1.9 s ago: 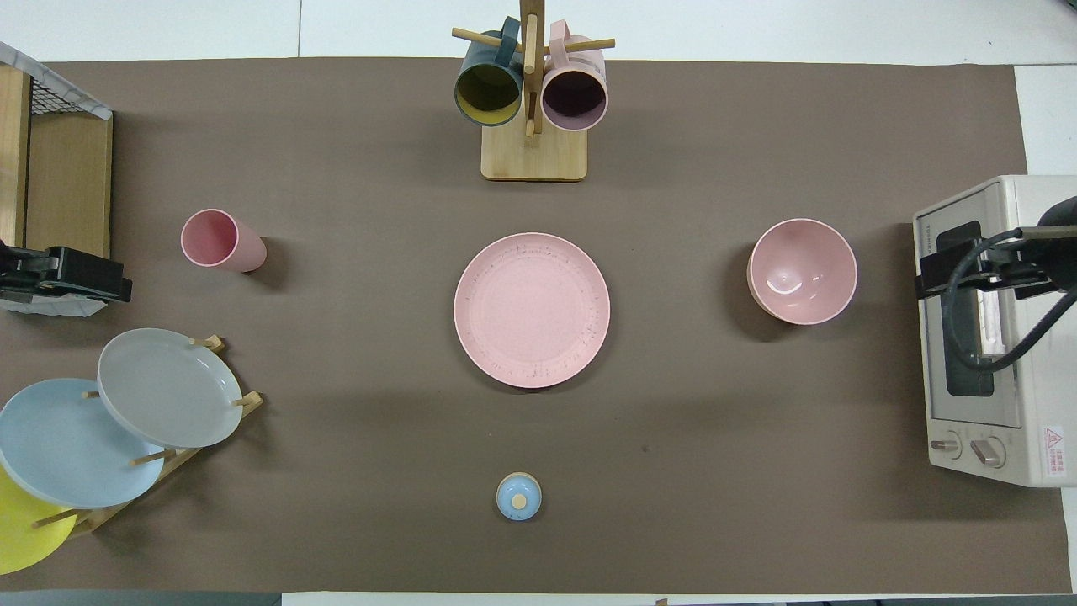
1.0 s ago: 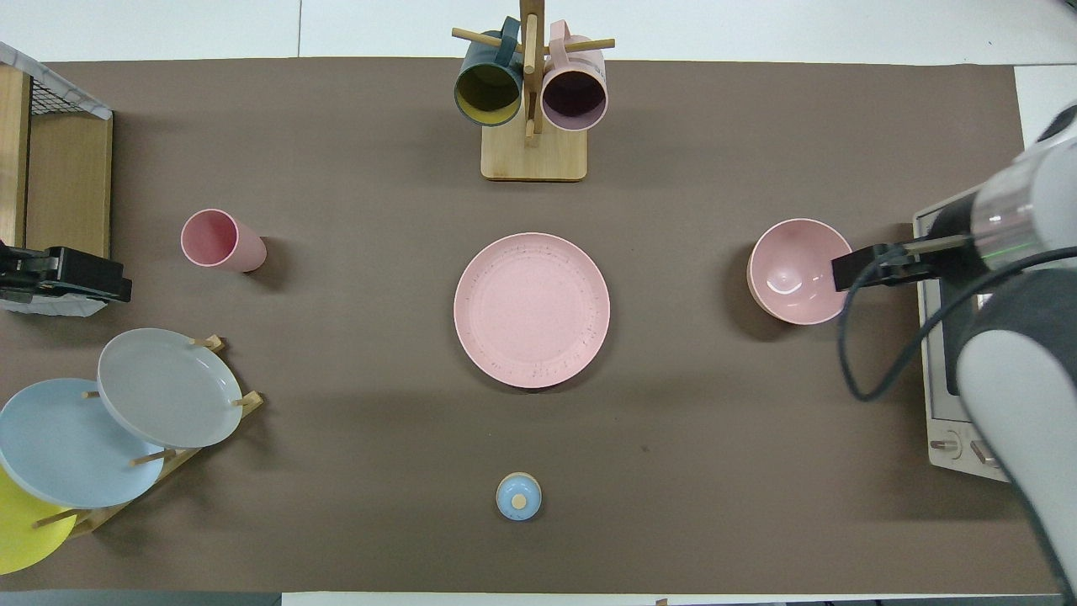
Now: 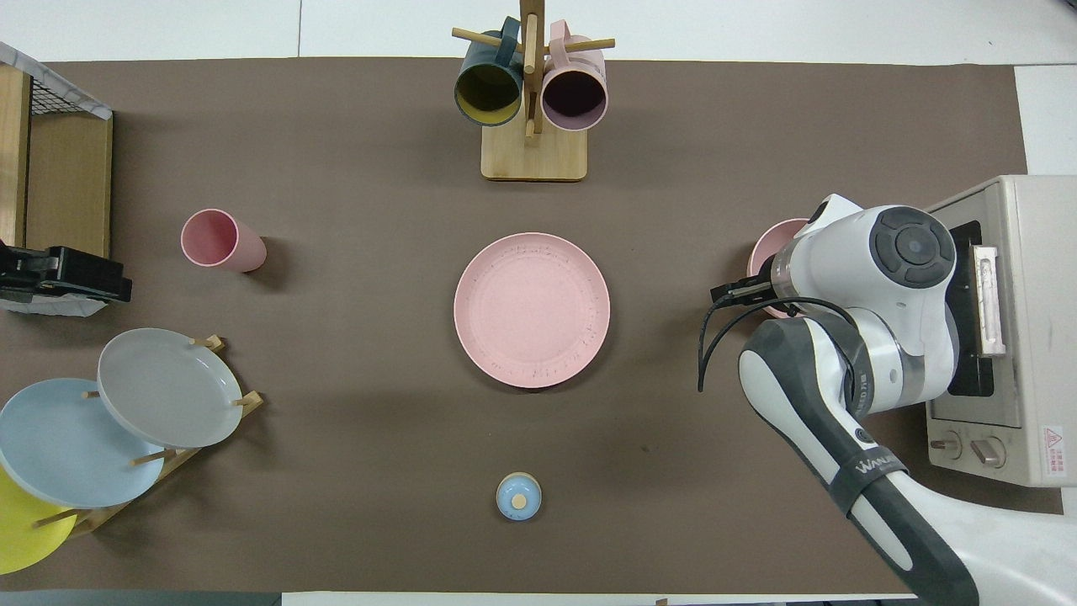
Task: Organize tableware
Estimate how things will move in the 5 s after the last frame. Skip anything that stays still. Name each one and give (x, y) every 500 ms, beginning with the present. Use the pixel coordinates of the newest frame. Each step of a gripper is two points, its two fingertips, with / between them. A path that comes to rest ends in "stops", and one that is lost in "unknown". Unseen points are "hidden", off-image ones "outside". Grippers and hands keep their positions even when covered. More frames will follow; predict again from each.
pink bowl: (803, 271) (804, 273) (690, 281) (576, 292) (540, 301) (538, 306) stops
pink cup: (222, 241) (222, 241) (222, 241) (222, 241) (222, 241) (222, 241) (222, 241) (220, 232) (281, 228) (425, 265) (515, 293)
robot's left gripper: (119, 288)/(26, 290) (119, 288)/(26, 290) (119, 288)/(26, 290) (123, 271)/(34, 277) (241, 234)/(172, 242) (269, 224)/(204, 232) (276, 234)/(225, 240) (249, 231)/(246, 231) (274, 203)/(270, 204) (490, 258)/(486, 260) (558, 284)/(554, 286)
robot's right gripper: (774, 286)/(723, 297) (757, 291)/(751, 292) (666, 284)/(662, 285) (490, 316)/(486, 316) (497, 303)/(494, 304) (489, 313)/(486, 313) (494, 314)/(469, 317) (567, 276)/(506, 278) (867, 231)/(777, 239) (1011, 272)/(915, 281) (1005, 288)/(914, 294)

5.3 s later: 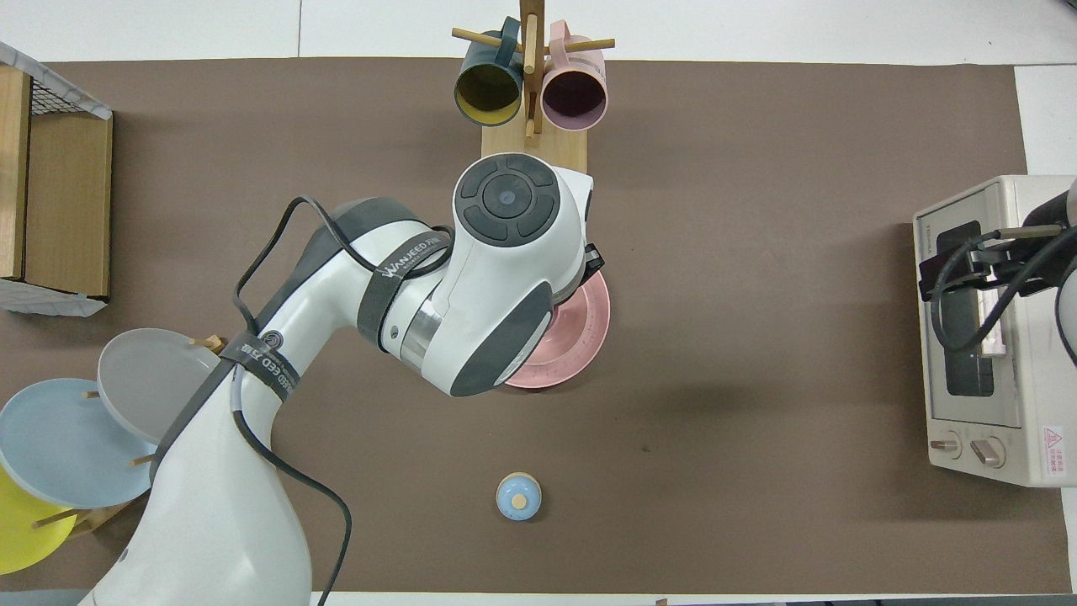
robot's left gripper: (555, 291)/(552, 292) (553, 301)/(550, 303) (556, 302)/(547, 308) (556, 271)/(500, 305) (356, 215)/(280, 257) (133, 262)/(40, 284) (130, 284)/(38, 301) (120, 312)/(22, 327) (115, 285)/(19, 301) (109, 281)/(12, 298) (107, 283)/(10, 297)
robot's right gripper: (1018, 285)/(927, 290) (1026, 275)/(937, 287) (1027, 275)/(938, 287) (1027, 275)/(938, 286) (1042, 277)/(951, 287) (1056, 286)/(962, 294) stops

